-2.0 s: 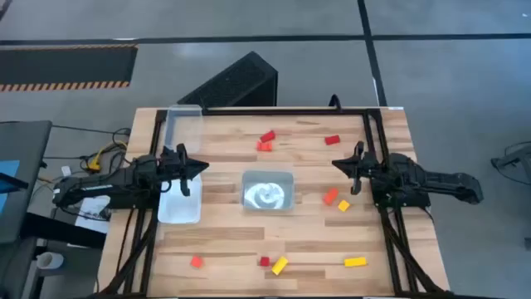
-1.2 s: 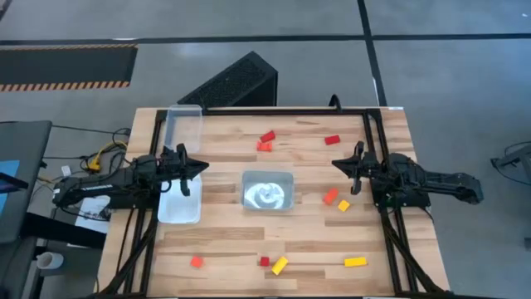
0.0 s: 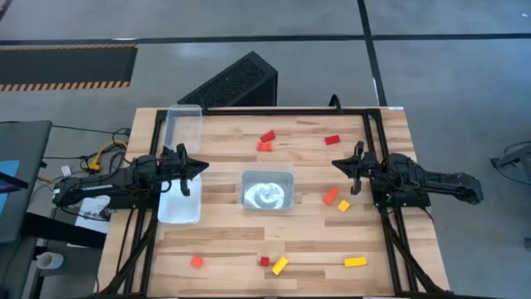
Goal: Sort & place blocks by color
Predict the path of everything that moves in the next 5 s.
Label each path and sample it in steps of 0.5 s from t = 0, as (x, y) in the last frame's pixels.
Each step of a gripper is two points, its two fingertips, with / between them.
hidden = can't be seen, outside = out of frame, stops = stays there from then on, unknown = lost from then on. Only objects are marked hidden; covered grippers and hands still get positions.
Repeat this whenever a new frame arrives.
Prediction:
robot's right gripper: (331, 163)/(332, 161) (331, 163)/(332, 161) (331, 163)/(332, 161) (331, 163)/(332, 161) (331, 163)/(332, 161) (332, 161)/(333, 160) (339, 152)/(339, 150) (334, 153)/(334, 151) (326, 158)/(329, 149) (332, 189)/(332, 175) (337, 198)/(334, 184)

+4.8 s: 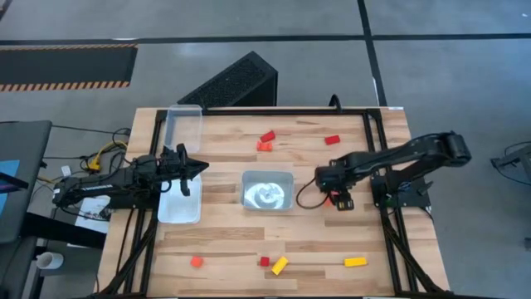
orange rectangular block: (330, 196) (314, 189) (298, 182) (281, 175) (278, 182) (274, 190) (270, 197) stops
robot's left gripper: (209, 165)/(209, 165) (209, 165)/(209, 165) (209, 165)/(209, 165) (209, 165)/(209, 165) (209, 165)/(209, 165) (209, 165)/(209, 165) (210, 166)/(210, 166) (208, 163)/(208, 163) (213, 148)/(214, 152) (245, 123)/(250, 133) (268, 120)/(274, 132)
robot's right gripper: (338, 197)/(336, 184) (334, 201)/(331, 188) (324, 192)/(324, 186) (280, 181)/(279, 173) (273, 183)/(274, 177) (273, 196)/(274, 187) (267, 196)/(268, 185) (272, 196)/(272, 186) (292, 183)/(293, 173) (301, 186)/(301, 176) (302, 188)/(302, 178)

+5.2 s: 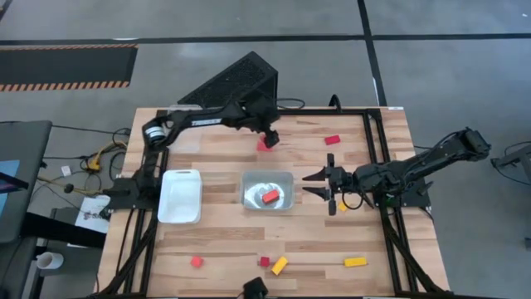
red block: (267, 136) (267, 136) (267, 136) (265, 134) (262, 130) (260, 127) hidden hidden (184, 128) stops
robot's left gripper: (269, 122)/(276, 135) (267, 127)/(273, 140) (264, 129)/(270, 139) (268, 133)/(271, 139) (266, 134)/(267, 137) (260, 124)/(262, 128) (222, 113)/(224, 116) (187, 119)/(190, 120) (182, 119)/(193, 123) (207, 105)/(216, 113) (230, 152)/(233, 166)
robot's right gripper: (302, 188)/(302, 179) (302, 188)/(302, 179) (302, 189)/(303, 179) (302, 189)/(303, 179) (302, 189)/(303, 179) (302, 189)/(303, 180) (303, 190)/(303, 180) (302, 189)/(303, 180) (302, 189)/(303, 180) (307, 187)/(307, 178) (314, 196)/(314, 188)

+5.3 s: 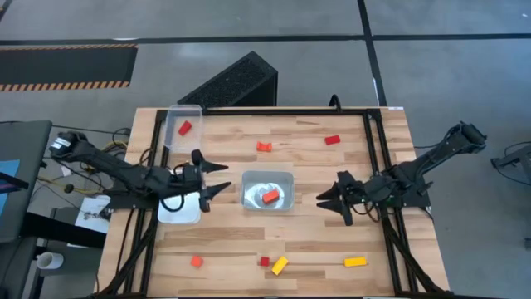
robot's left gripper: (228, 167)/(232, 181) (229, 154)/(233, 167) (231, 148)/(235, 162) stops
robot's right gripper: (317, 205)/(317, 198) (316, 189)/(319, 183) (317, 196)/(320, 193) (340, 201)/(347, 199) (340, 188)/(346, 185) (341, 190)/(348, 186) (336, 194)/(349, 186) (336, 199)/(349, 189) (340, 205)/(352, 194) (339, 209)/(351, 198) (339, 212)/(347, 203)

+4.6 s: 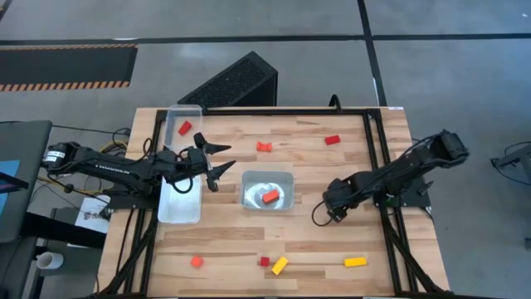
yellow cube: hidden hidden hidden (327, 200) (313, 197) (302, 198) (297, 199) (295, 200) (292, 201) (274, 195) (236, 179)
robot's left gripper: (232, 147)/(236, 161) (232, 147)/(236, 161) (232, 148)/(236, 161) (232, 149)/(236, 163) (240, 157)/(242, 171) (274, 177)/(274, 193) (296, 191)/(297, 211) (302, 196)/(303, 209) (302, 199)/(302, 206) (288, 195)/(288, 202) (244, 177)/(245, 184)
robot's right gripper: (339, 212)/(351, 201) (339, 212)/(346, 205) (338, 207)/(339, 206) (331, 200)/(331, 200) (318, 197)/(318, 197) (306, 197)/(306, 197) (302, 201)/(302, 201) (302, 202)/(302, 202) (302, 204)/(302, 202) (302, 211)/(303, 203) (300, 202)/(301, 191)

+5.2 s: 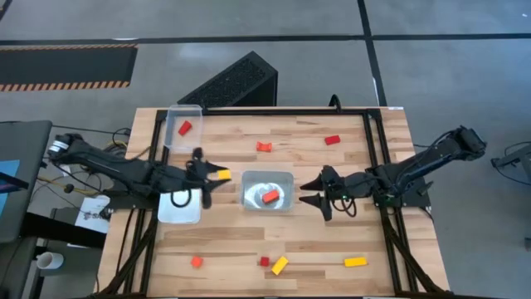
yellow cube: (224, 174) (198, 176) hidden hidden (187, 194) stops
robot's left gripper: (227, 170)/(229, 176) (197, 173)/(200, 178) (184, 181)/(188, 185) (183, 184)/(189, 192) (206, 171)/(210, 180) (234, 164)/(236, 177) (249, 159)/(250, 171) (247, 133)/(250, 143) (242, 122)/(248, 133) (245, 126)/(251, 137) (243, 130)/(245, 142)
robot's right gripper: (299, 199)/(300, 188) (297, 189)/(300, 177) (297, 189)/(300, 177) (298, 189)/(300, 177) (298, 189)/(300, 177) (297, 185)/(300, 174) (297, 173)/(302, 163) (298, 162)/(304, 151) stops

